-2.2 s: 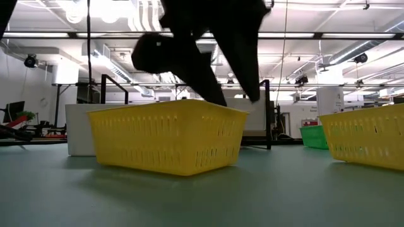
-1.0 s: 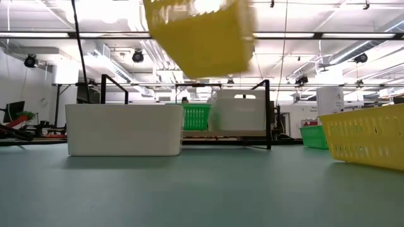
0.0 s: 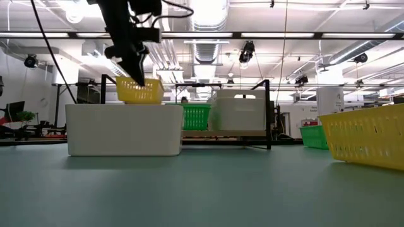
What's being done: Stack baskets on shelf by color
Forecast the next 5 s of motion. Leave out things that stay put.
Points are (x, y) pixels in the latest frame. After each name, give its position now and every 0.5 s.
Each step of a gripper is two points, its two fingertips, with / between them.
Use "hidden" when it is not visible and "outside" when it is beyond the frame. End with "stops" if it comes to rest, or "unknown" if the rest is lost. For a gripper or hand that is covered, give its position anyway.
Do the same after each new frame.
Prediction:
yellow slotted basket: (140, 91) (140, 98) (139, 105) hidden hidden hidden hidden hidden hidden hidden hidden
yellow slotted basket: (381, 136) (381, 136) (381, 136) (381, 136) (381, 136) (381, 136) (381, 136) (381, 136) (380, 136) (365, 104) (275, 42)
robot's left gripper: (144, 85)/(144, 85) (144, 91)/(144, 91) (147, 92)/(146, 92) (149, 84)/(149, 84) outside outside outside outside outside outside outside
robot's right gripper: outside outside outside outside outside (343, 1)/(322, 16) outside/(334, 7) outside outside outside outside

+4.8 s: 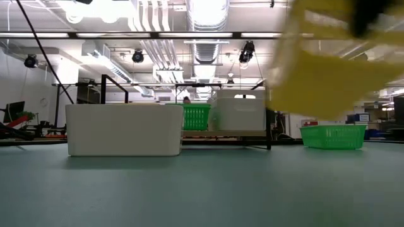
yellow slotted basket: (344, 55) (170, 23) (155, 63) (148, 81) (144, 90) (142, 93) (141, 101) (140, 110) (140, 114) hidden hidden
white plastic bin: (124, 130) (124, 130) (124, 130) (124, 130) (124, 130) (124, 130) (124, 130) (124, 130) (124, 130) (133, 123) (158, 106)
robot's right gripper: (359, 37)/(359, 37) (164, 2)/(164, 2) (143, 62)/(143, 62) (140, 80)/(140, 80) (140, 82)/(145, 81) (138, 66)/(142, 67) (140, 74)/(140, 74) (180, 34)/(180, 34) (190, 97)/(175, 90) (187, 128)/(182, 125) (185, 96)/(185, 96)

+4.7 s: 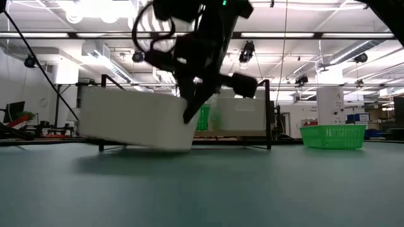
white plastic bin: (138, 119) (171, 98) (203, 76) (235, 54) (233, 73) (234, 77) (235, 78) (234, 86) (233, 95) stops
robot's right gripper: (183, 121)/(183, 120) (185, 66)/(185, 66) (217, 38)/(217, 38) (236, 45)/(236, 45) (238, 73)/(238, 73) (236, 74)/(236, 74) (238, 73)/(238, 73) (234, 82)/(234, 82) (234, 83)/(232, 83) (220, 83)/(220, 82) (231, 97)/(231, 97)

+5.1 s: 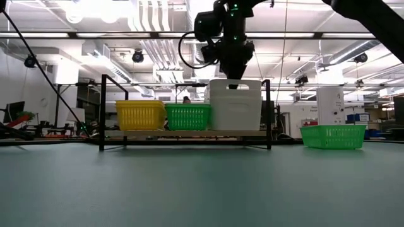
green slotted basket: (333, 137) (333, 137) (333, 137) (334, 137) (338, 137) (341, 137) (295, 103) (237, 62) (189, 43) (186, 81) (193, 96)
robot's right gripper: (231, 95)/(231, 95) (230, 51)/(230, 51) (271, 47)/(270, 47) (322, 110)/(322, 110) (329, 125)/(331, 123) (333, 138)/(335, 136) (345, 126)/(345, 126) (285, 40)/(285, 40) (185, 27)/(185, 27) (178, 74)/(178, 74) (184, 89)/(184, 89)

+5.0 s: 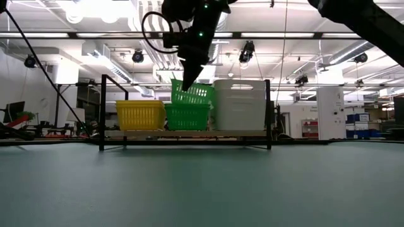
green slotted basket: (193, 96) (189, 106) (186, 114) stops
robot's left gripper: outside outside outside (82, 11)/(78, 9) (78, 15)/(75, 13) (82, 29)/(80, 28) (85, 38)/(83, 36) (85, 44)/(83, 43) (86, 49)/(83, 48) (86, 53)/(84, 52) (86, 54)/(84, 53)
robot's right gripper: (184, 89)/(184, 89) (180, 81)/(180, 80) (196, 49)/(196, 49) (230, 38)/(230, 38) (285, 32)/(285, 32) (312, 33)/(312, 33) (314, 37)/(314, 37) (311, 48)/(311, 48) stops

